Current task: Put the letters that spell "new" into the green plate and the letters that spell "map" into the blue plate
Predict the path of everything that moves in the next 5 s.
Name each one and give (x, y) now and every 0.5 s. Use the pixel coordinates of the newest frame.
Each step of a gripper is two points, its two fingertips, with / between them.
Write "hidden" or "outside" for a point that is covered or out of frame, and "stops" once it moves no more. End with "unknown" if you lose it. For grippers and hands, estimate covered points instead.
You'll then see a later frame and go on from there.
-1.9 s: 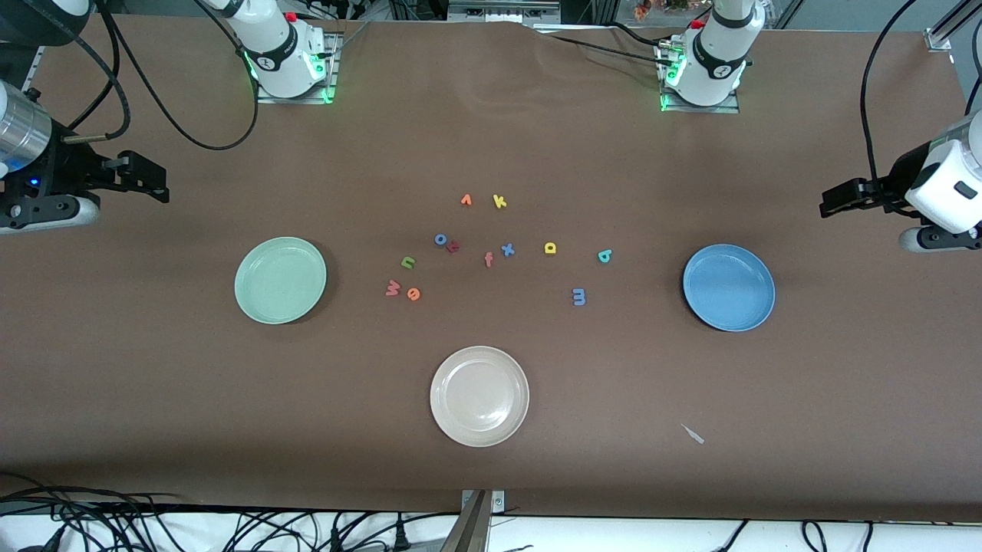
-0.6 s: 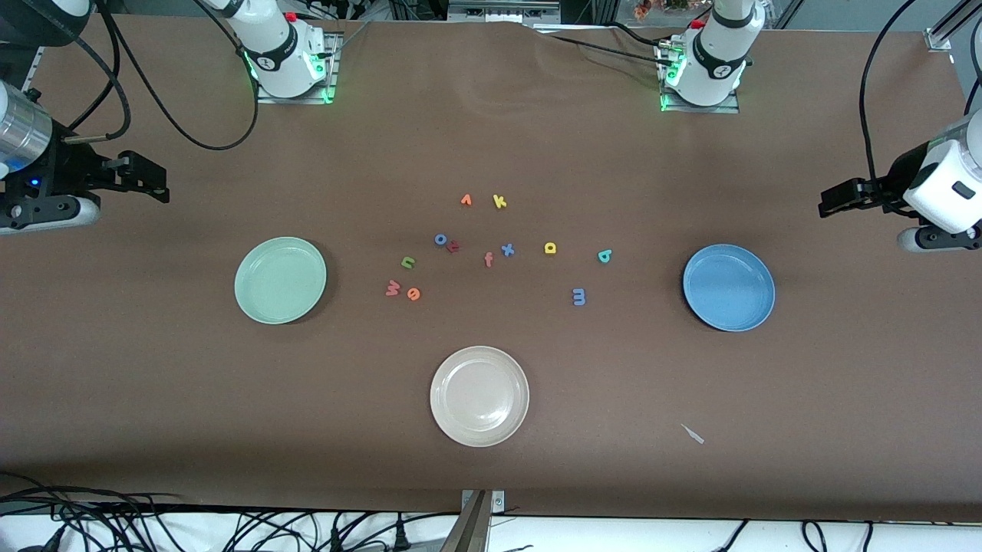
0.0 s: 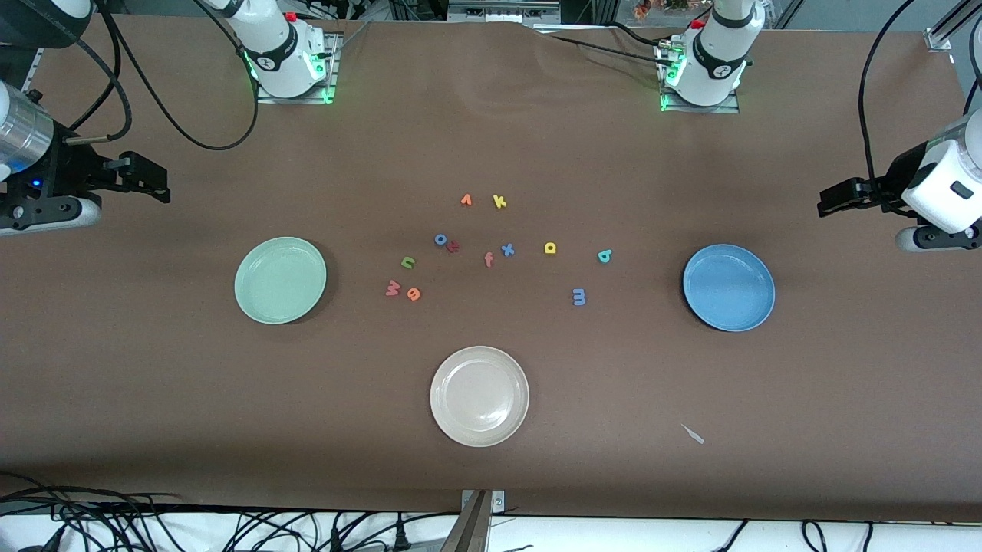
robot's left gripper: (821, 210)/(879, 206) (820, 214)/(878, 210) (794, 242)/(847, 239) (691, 257)/(742, 253) (598, 255)/(643, 248) (549, 244)/(588, 237) (537, 253)/(575, 247) (535, 255)/(567, 250) (536, 252)/(559, 248) stops
robot's right gripper: (104, 205)/(166, 197) (130, 206)/(188, 200) (211, 226)/(264, 223) (280, 235)/(327, 242) (321, 253)/(364, 263) (356, 270)/(399, 274) (362, 279)/(403, 283) (365, 289)/(404, 292) (370, 291)/(407, 294) stops

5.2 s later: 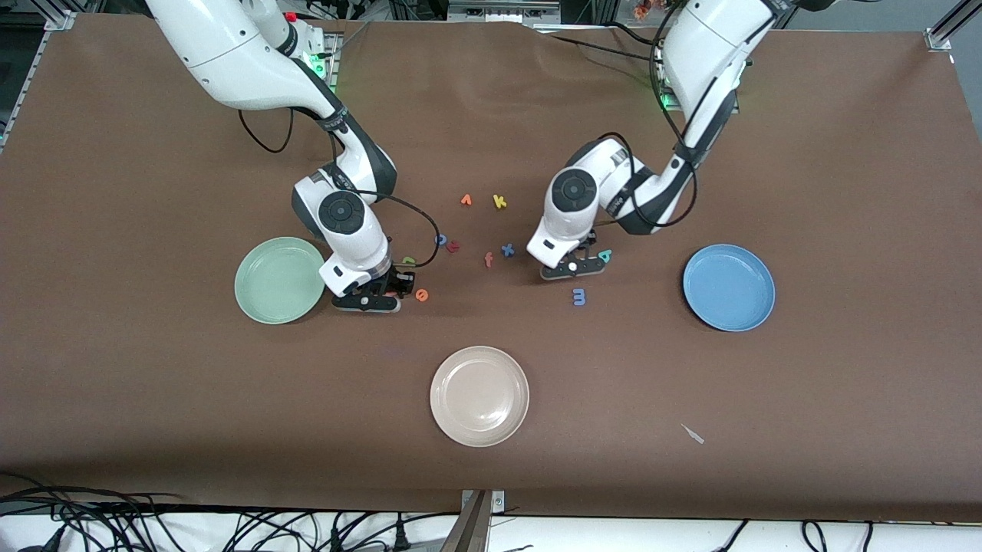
robot's left gripper: (555, 252)/(566, 251) (634, 262)/(646, 263) (693, 271)/(705, 274) (701, 276)/(729, 286) (623, 294)/(664, 296) (561, 299)/(599, 293) (563, 300)/(588, 295) (575, 299)/(586, 297) (660, 291)/(672, 292) (718, 282)/(729, 287) (683, 276)/(718, 287)
robot's right gripper: (378, 294)/(400, 295) (382, 295)/(396, 296) (382, 295)/(394, 296) (357, 303)/(369, 303) (296, 307)/(310, 305) (256, 283)/(269, 281) (257, 273)/(274, 270) (277, 273)/(305, 270) (358, 268)/(386, 269) (401, 274)/(426, 279) (406, 283)/(431, 289)

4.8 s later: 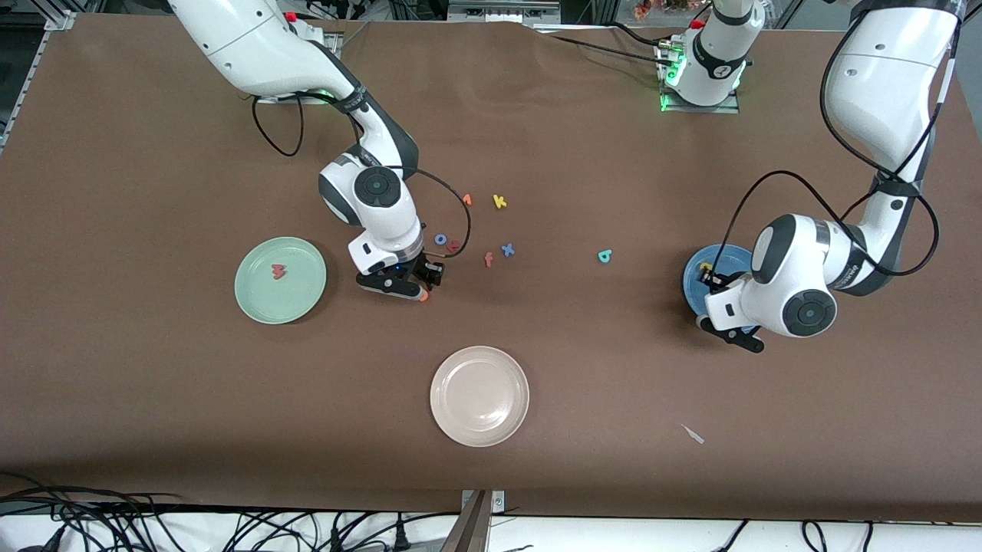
teal letter p: (605, 256) hidden hidden hidden hidden hidden hidden hidden hidden (743, 274) (743, 274)
robot's left gripper: (707, 279)/(730, 289) (635, 276)/(675, 281) (594, 261)/(632, 258) (583, 254)/(615, 249) (592, 257)/(615, 253) (597, 257)/(608, 255) (660, 261)/(673, 263) (736, 268)/(749, 273) (747, 266)/(781, 278) (794, 267)/(843, 278) (843, 266)/(895, 266)
robot's right gripper: (404, 281)/(429, 287) (412, 283)/(437, 289) (408, 287)/(432, 292) (410, 288)/(430, 292) (412, 289)/(428, 292) (413, 289)/(428, 293) (412, 291)/(430, 295) (412, 292)/(429, 296) (414, 294)/(426, 297) (407, 299)/(419, 301) (367, 306)/(380, 307)

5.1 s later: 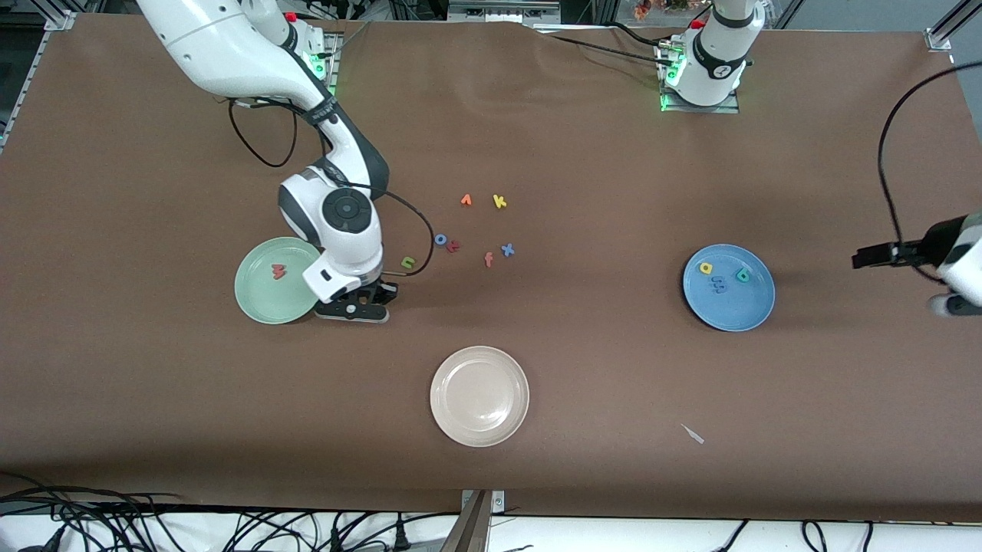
robot's left gripper: (854, 263)/(908, 261) (859, 221)/(920, 223) (864, 190)/(929, 194) stops
robot's right gripper: (359, 305)/(372, 307) (301, 295)/(314, 294) (267, 265)/(288, 263) (283, 259)/(311, 259) (366, 248)/(393, 253) (390, 247)/(417, 253) (392, 251)/(418, 257) (395, 255)/(420, 261) (399, 257)/(422, 263) (398, 261)/(418, 265) (403, 264)/(414, 266)

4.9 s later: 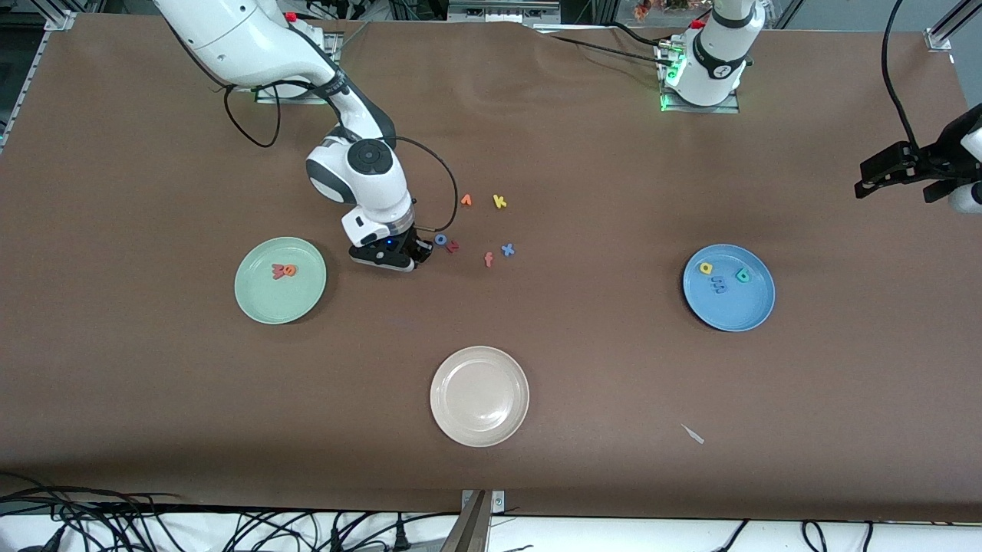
robot's right gripper: (404, 264)/(414, 266) (391, 271)/(402, 273) (341, 276)/(353, 277) (276, 274)/(289, 273) (274, 267)/(293, 266) (248, 262)/(292, 262) (204, 240)/(256, 241) (104, 213)/(163, 220) (104, 211)/(159, 218) (111, 202)/(166, 208) (113, 201)/(169, 204)

